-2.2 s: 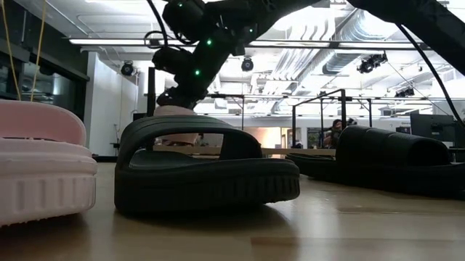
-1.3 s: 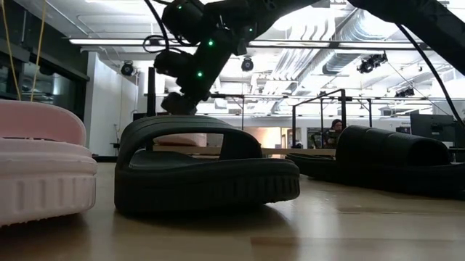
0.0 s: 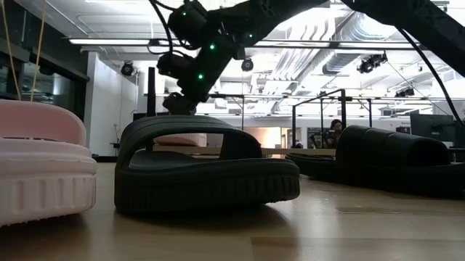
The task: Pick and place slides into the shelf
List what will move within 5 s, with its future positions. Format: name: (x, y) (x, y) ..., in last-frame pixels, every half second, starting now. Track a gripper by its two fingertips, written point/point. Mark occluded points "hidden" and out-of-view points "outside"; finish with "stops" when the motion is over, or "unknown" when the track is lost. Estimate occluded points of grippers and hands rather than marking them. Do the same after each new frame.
robot's left gripper: outside outside outside outside outside outside outside (102, 4)/outside (76, 53)/(69, 45) (39, 81)/(30, 70) outside
robot's right gripper: (173, 122)/(180, 112) (159, 116)/(167, 109) (172, 127)/(179, 118) (179, 118)/(185, 109) (196, 87)/(201, 80) (217, 71)/(221, 63) (237, 70)/(239, 61) (251, 47)/(250, 40) (261, 39)/(261, 34) (267, 22)/(266, 20) (267, 19)/(266, 18)

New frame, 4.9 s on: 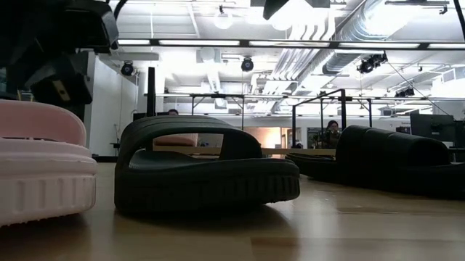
pink slide sandal: (42, 163) (42, 163) (42, 164) (40, 167) (39, 171) (37, 175) (36, 180) (34, 180) (42, 101) (55, 15) (54, 10)
robot's left gripper: (11, 78)/outside outside (18, 132)/outside (28, 136)/outside (28, 157)/outside (18, 153)/outside outside outside outside outside outside
robot's right gripper: (267, 19)/(266, 18) (261, 13)/(260, 15) (263, 3)/(262, 6) outside/(260, 1) outside outside outside outside outside outside outside

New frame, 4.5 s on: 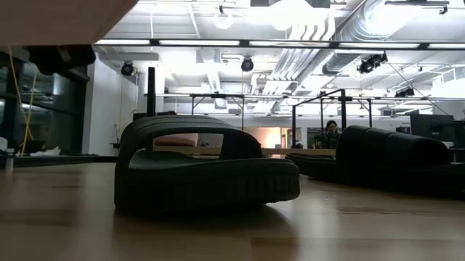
pink slide sandal: (55, 15) (54, 10) (54, 6) (70, 4) (87, 2) (100, 2) hidden hidden (127, 3) (147, 3) (185, 15)
robot's left gripper: outside outside outside outside outside outside outside outside outside outside (153, 19)/outside

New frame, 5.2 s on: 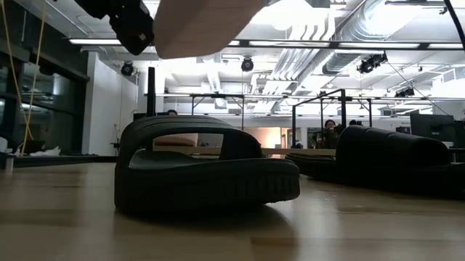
pink slide sandal: (205, 20) (218, 15) (232, 11) (247, 12) (273, 2) (310, 9) (313, 25) (289, 52) (262, 79) (250, 91) (243, 101)
robot's left gripper: (155, 23)/(139, 0) (162, 23)/(150, 3) outside (159, 0)/outside (159, 1)/outside (163, 6)/outside stops
robot's right gripper: (200, 9)/(200, 9) (211, 12)/(211, 12) (231, 4)/(231, 4) (241, 7)/(241, 7) outside outside (286, 25)/(286, 25) (270, 57)/(270, 57) (247, 73)/(247, 73) (240, 83)/(240, 83) (238, 94)/(238, 94)

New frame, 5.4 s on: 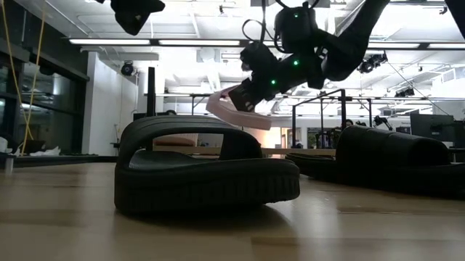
pink slide sandal: (174, 132) (174, 132) (174, 132) (171, 132) (169, 132) (166, 131) (160, 131) (154, 130) (149, 130) stops
pink slide sandal: (238, 109) (237, 113) (225, 125) (221, 126) (218, 127) (215, 127) (210, 128) (205, 129) (200, 131) (197, 132) (195, 132)
wooden shelf with black metal frame: (246, 134) (246, 134) (246, 134) (242, 134) (240, 134) (237, 134) (230, 134) (224, 133) (218, 133) stops
robot's right gripper: (237, 95)/(237, 95) (238, 100)/(238, 100) (225, 111)/(225, 111) (221, 113)/(221, 113) (224, 117)/(224, 117) (216, 116)/(216, 116) (210, 118)/(210, 118) (209, 120)/(210, 120) (205, 128)/(205, 128) (195, 130)/(202, 128) (193, 127)/(206, 122)

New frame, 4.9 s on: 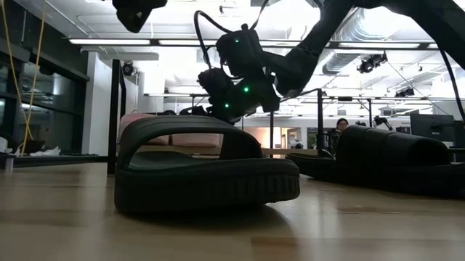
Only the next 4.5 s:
robot's left gripper: outside (166, 0)/outside (166, 0)/outside (166, 1)/outside (161, 10)/outside (159, 43)/(152, 23) (148, 34)/(133, 5) (151, 70)/(141, 44) (162, 91)/(154, 65) (162, 111)/(154, 84)
robot's right gripper: (194, 129)/(207, 124) (184, 108)/(198, 104) (184, 105)/(197, 99) (184, 86)/(197, 81) (193, 77)/(206, 70) (208, 69)/(222, 60) (231, 61)/(244, 52) (258, 65)/(270, 56) stops

